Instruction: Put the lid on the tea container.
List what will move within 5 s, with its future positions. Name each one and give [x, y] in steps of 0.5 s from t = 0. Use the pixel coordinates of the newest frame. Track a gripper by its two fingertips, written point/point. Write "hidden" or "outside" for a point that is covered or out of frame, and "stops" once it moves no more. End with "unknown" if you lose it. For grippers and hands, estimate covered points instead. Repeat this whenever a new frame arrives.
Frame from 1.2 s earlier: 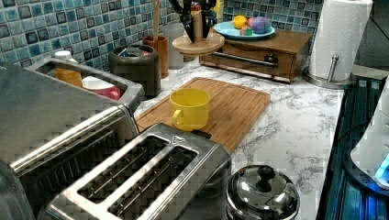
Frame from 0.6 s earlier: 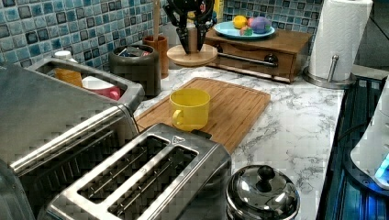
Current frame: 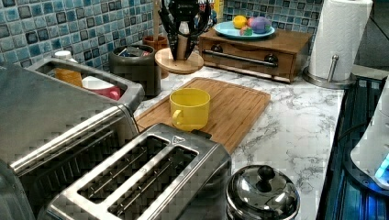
round wooden lid with knob: [179, 58] [171, 43] [162, 27] [154, 12] [136, 2] [135, 29] [136, 41] [135, 43] [133, 47] stops
black robot gripper: [175, 60]/[186, 59] [167, 44]/[178, 43] [158, 28]/[169, 27] [149, 12]/[161, 12] [131, 1]/[142, 1] [130, 29]/[141, 28] [131, 42]/[142, 41] [130, 42]/[145, 41] [125, 32]/[154, 31] [123, 31]/[154, 30] [122, 30]/[153, 29]

